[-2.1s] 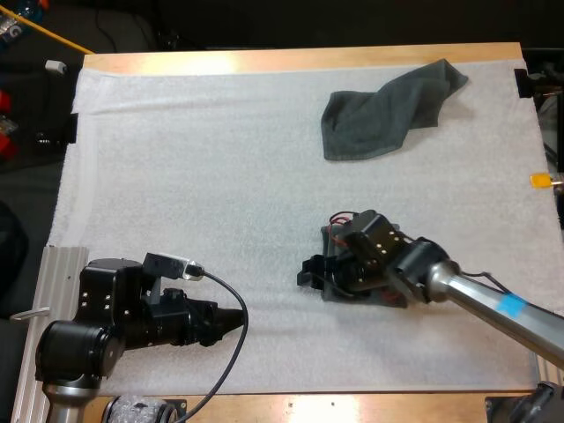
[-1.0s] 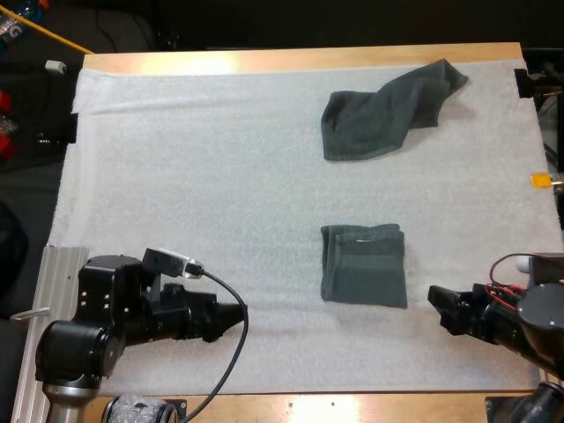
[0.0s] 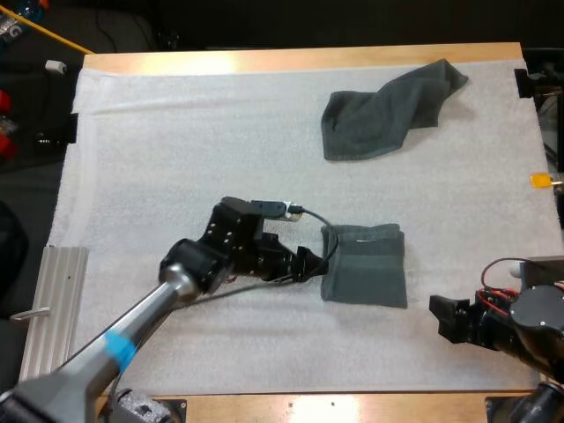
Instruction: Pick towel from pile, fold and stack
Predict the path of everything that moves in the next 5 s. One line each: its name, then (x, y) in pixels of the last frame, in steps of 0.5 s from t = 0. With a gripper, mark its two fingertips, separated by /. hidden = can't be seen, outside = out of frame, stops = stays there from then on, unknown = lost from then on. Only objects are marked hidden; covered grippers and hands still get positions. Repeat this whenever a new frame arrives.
folded dark green towel: (364, 265) (364, 265) (367, 265) (353, 265) (251, 258) (193, 256) (165, 258) (137, 259) stops
robot's left gripper: (303, 263)/(333, 259) (320, 258)/(349, 250) (344, 277)/(374, 271) (360, 277)/(362, 276) (244, 253)/(246, 253) (151, 254)/(154, 254) (123, 260)/(126, 259) (100, 257)/(137, 250) (120, 222)/(154, 210) (132, 240)/(164, 228) (122, 242)/(156, 230)
robot's right gripper: (431, 304)/(474, 286) (435, 311)/(478, 293) (435, 312)/(478, 293) (439, 317)/(482, 299) (441, 319)/(484, 301) (441, 319)/(484, 301) (440, 321)/(482, 303) stops

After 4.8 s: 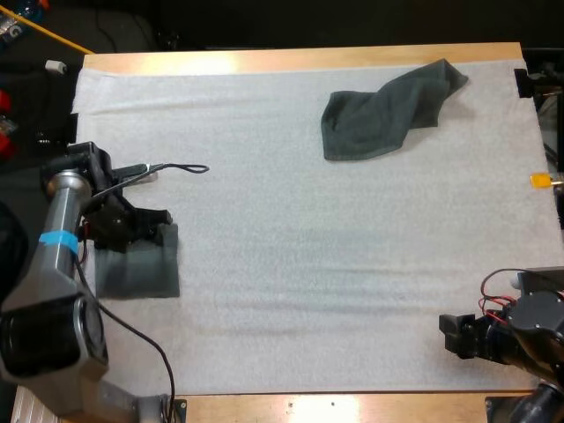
robot's left gripper: (129, 240)/(161, 228) (132, 277)/(166, 265) (134, 259)/(167, 246) (123, 222)/(158, 209) (135, 217)/(173, 211) (129, 221)/(172, 222) (103, 237)/(151, 239) (92, 315)/(143, 319) (95, 375)/(145, 381) (121, 370)/(166, 379) (120, 302)/(167, 313)
robot's right gripper: (441, 324)/(484, 306) (441, 324)/(484, 306) (440, 322)/(483, 304) (399, 287)/(439, 266) (452, 233)/(496, 221) (528, 219)/outside (554, 236)/outside (555, 295)/outside (546, 343)/outside (548, 342)/outside (539, 296)/outside

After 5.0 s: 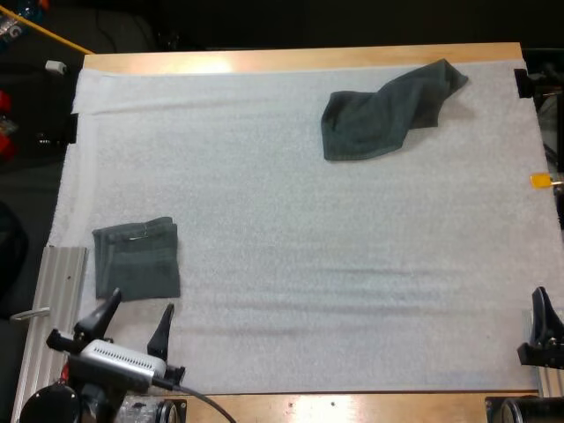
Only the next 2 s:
robot's left gripper: (120, 302)/(167, 313) (136, 297)/(179, 306) stops
robot's right gripper: (539, 296)/outside (524, 294)/outside (516, 295)/outside stops

